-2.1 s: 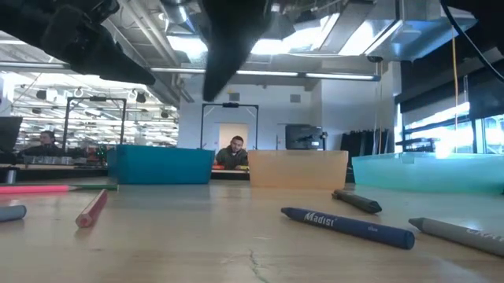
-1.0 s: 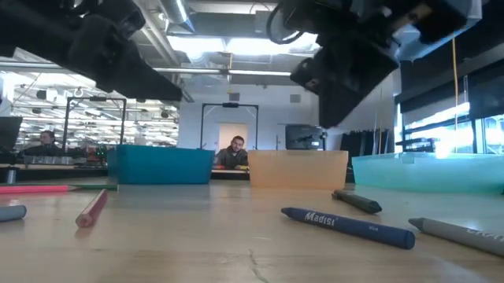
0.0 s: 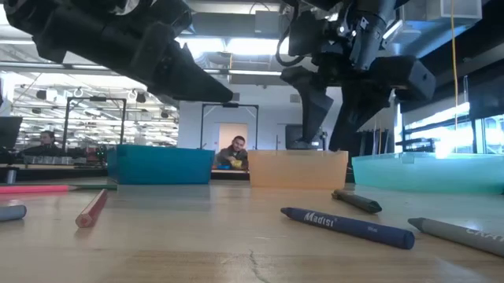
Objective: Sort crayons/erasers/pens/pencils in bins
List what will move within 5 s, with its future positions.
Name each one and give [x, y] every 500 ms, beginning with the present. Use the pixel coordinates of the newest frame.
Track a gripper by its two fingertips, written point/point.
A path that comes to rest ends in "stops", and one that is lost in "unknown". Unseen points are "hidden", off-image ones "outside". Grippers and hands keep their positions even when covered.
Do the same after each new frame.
black pen: [357, 201] [357, 201] [357, 201] [357, 201] [357, 201] [352, 201] [343, 200] [306, 196] [244, 173] [205, 143] [184, 116]
robot's left gripper: [229, 101]/[231, 100] [228, 97]/[230, 96] [222, 74]/[225, 69] [231, 69]/[236, 62] [215, 70]/[220, 64] [215, 68]/[220, 60] [204, 66]/[208, 60] [185, 66]/[191, 62] [178, 56]/[186, 49] [152, 44]/[160, 36] [138, 50]/[145, 40]
robot's right gripper: [332, 151]/[306, 144] [340, 167]/[310, 157] [360, 180]/[326, 172] [368, 181]/[331, 173] [373, 215]/[333, 206] [365, 209]/[345, 207] [354, 206]/[346, 206] [302, 203]/[296, 203] [239, 173]/[238, 174] [181, 106]/[183, 107] [172, 104]/[175, 106]

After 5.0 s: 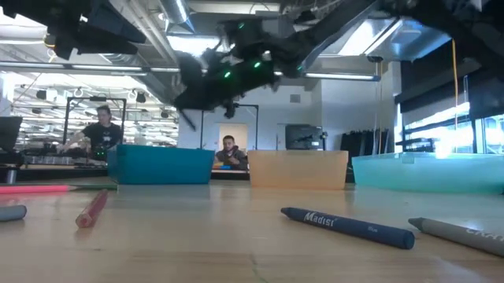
black pen: [184, 116] [160, 136] hidden hidden hidden hidden hidden hidden hidden hidden hidden
robot's left gripper: [138, 50]/[145, 40] [137, 52]/[145, 43] [136, 61]/[142, 52] [130, 60]/[135, 49] [143, 77]/[150, 67] [205, 79]/[206, 62] [233, 76]/[237, 56] [287, 74]/[301, 55] [270, 82]/[283, 68] [243, 38]/[257, 22] [234, 26]/[248, 10]
robot's right gripper: [172, 104]/[175, 106] [157, 133]/[162, 135] [157, 110]/[167, 115] [156, 109]/[161, 113] [204, 85]/[207, 90] [253, 109]/[252, 113] [358, 157]/[344, 162] [437, 139]/[412, 139] outside/[461, 104] [474, 196]/[419, 188] outside/[484, 237]

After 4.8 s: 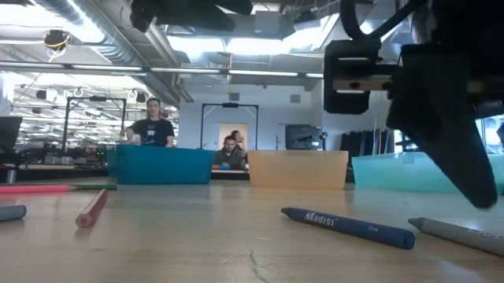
gray crayon: [466, 237] [476, 237] [470, 228] [452, 213] [434, 197] [420, 196] [406, 199] [394, 201] [391, 200] hidden hidden
robot's left gripper: [234, 26]/[248, 12] [234, 24]/[248, 8] [232, 27]/[246, 12] [237, 44]/[252, 34] [236, 46]/[251, 38] [239, 51]/[254, 42] [238, 50]/[253, 42] [238, 51]/[253, 42] [237, 52]/[252, 44] [237, 52]/[252, 45] [234, 48]/[249, 39]
robot's right gripper: outside/[500, 209] outside/[473, 258] [467, 248]/[441, 247] [485, 244]/[467, 245] [448, 186]/[440, 187] [439, 206]/[433, 205] [427, 205]/[411, 205] [405, 217]/[398, 216] [394, 198]/[390, 197] [371, 117]/[369, 117] [389, 91]/[390, 90]

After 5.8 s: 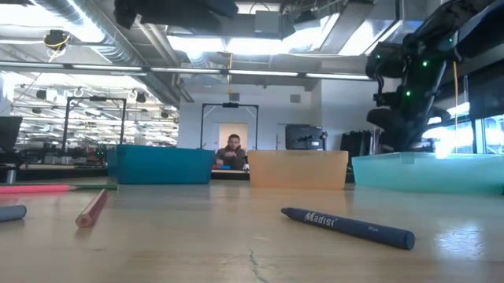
blue crayon: [348, 226] [348, 226] [348, 226] [348, 226] [348, 226] [348, 226] [348, 226] [340, 222] [320, 234] [300, 245] [246, 259]
robot's left gripper: [219, 26]/[233, 14] [216, 22]/[230, 11] [219, 32]/[233, 22] [214, 45]/[228, 38] [204, 63]/[217, 57] [203, 72]/[217, 68] [202, 80]/[215, 78] [202, 80]/[215, 78] [202, 80]/[215, 78] [202, 80]/[214, 78] [191, 95]/[202, 95]
robot's right gripper: [396, 153]/[398, 152] [395, 165]/[398, 165] [394, 174]/[400, 174] [346, 116]/[351, 120] [327, 80]/[326, 90] [330, 92]/[307, 94] [350, 196]/[317, 183] [328, 218]/[315, 214] [325, 216]/[294, 208] [299, 202]/[263, 176] [303, 267]/[275, 264]

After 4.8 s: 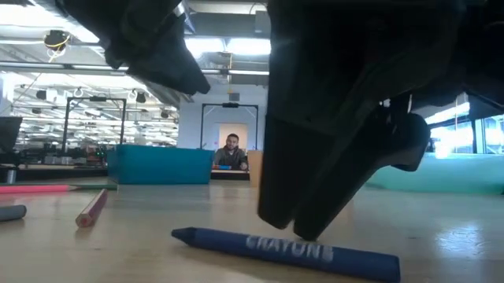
blue crayon: [287, 252] [183, 269] hidden hidden hidden hidden hidden hidden hidden hidden hidden
gray crayon: [9, 213] [9, 213] [9, 213] [9, 213] [8, 214] [22, 211] [46, 206] [87, 202] [174, 164] [227, 138] [323, 120]
red pencil: [93, 208] [93, 208] [93, 208] [93, 208] [93, 208] [94, 208] [97, 208] [118, 207] [150, 204] stops
robot's left gripper: [196, 92]/[207, 91] [189, 97]/[199, 97] [154, 112]/[161, 118] [127, 93]/[135, 100] [125, 75]/[134, 81] [120, 71]/[128, 78] [109, 67]/[117, 72] [108, 67]/[116, 72] [100, 73]/[108, 80] [108, 73]/[117, 76] [126, 79]/[136, 79]
robot's right gripper: [304, 256]/[272, 249] [273, 217]/[238, 196] [228, 29]/[215, 79] [57, 130]/[73, 138] outside outside outside/[3, 207] [119, 201]/[119, 200] [193, 157]/[192, 157] [240, 137]/[240, 136] [323, 121]/[323, 121]

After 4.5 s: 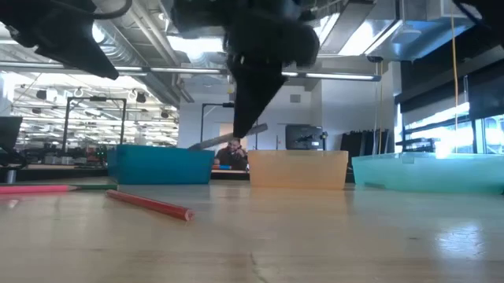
gray crayon: [227, 138] [323, 120] [381, 108] hidden hidden hidden hidden hidden hidden hidden hidden
robot's left gripper: [108, 73]/[117, 76] [126, 79]/[136, 79] [211, 91]/[220, 90] [227, 141]/[236, 144] [234, 141]/[242, 144] [231, 142]/[240, 145] [230, 140]/[239, 144] [230, 125]/[240, 130] [277, 115]/[282, 116] [280, 94]/[285, 94] [224, 68]/[228, 71]
robot's right gripper: [240, 137]/[240, 136] [323, 121]/[323, 121] [402, 127]/[404, 127] [400, 156]/[402, 156] [407, 176]/[411, 176] [393, 173]/[406, 173] [362, 135]/[372, 138] [336, 95]/[343, 102] [306, 57]/[311, 71] [263, 37]/[265, 53] [195, 45]/[205, 63]

